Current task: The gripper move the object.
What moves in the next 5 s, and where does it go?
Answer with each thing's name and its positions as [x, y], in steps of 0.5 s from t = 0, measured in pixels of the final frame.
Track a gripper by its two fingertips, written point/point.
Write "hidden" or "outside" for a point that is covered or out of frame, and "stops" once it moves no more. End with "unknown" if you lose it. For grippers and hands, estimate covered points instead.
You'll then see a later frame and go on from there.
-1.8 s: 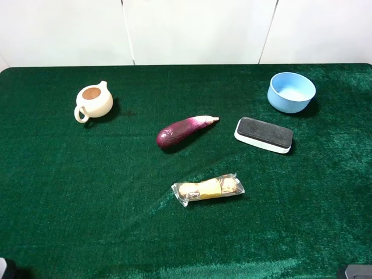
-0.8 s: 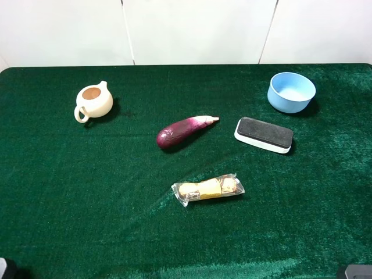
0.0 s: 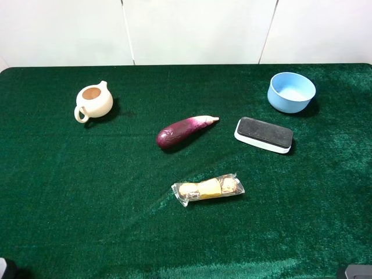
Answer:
cream teapot: [94, 102] [94, 102] [94, 102] [94, 102] [94, 102] [94, 102] [94, 102] [94, 102] [96, 101] [95, 96] [112, 71]
black robot gripper: outside [4, 107]/[6, 109] [75, 103]/[77, 105] [126, 103]/[129, 105] [115, 102]/[118, 104] [103, 102]/[107, 104] [96, 98]/[116, 109] [93, 96]/[124, 114] [96, 97]/[119, 111] [96, 93]/[117, 106] [111, 67]/[133, 80]

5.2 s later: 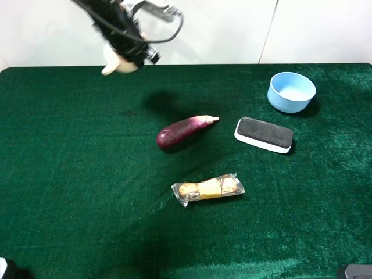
cream teapot: [123, 56] [185, 49] [228, 70] [237, 85] [233, 92] [234, 94] [235, 96] stops
black robot gripper: [121, 53]/[144, 65] [182, 47]/[205, 59] [226, 67]/[247, 79] [235, 81]/[256, 93] [230, 88]/[252, 101] [230, 88]/[255, 102] [233, 86]/[255, 99] [243, 84]/[252, 89] [241, 76]/[244, 77] [207, 44]/[210, 44] [94, 69]/[99, 69]

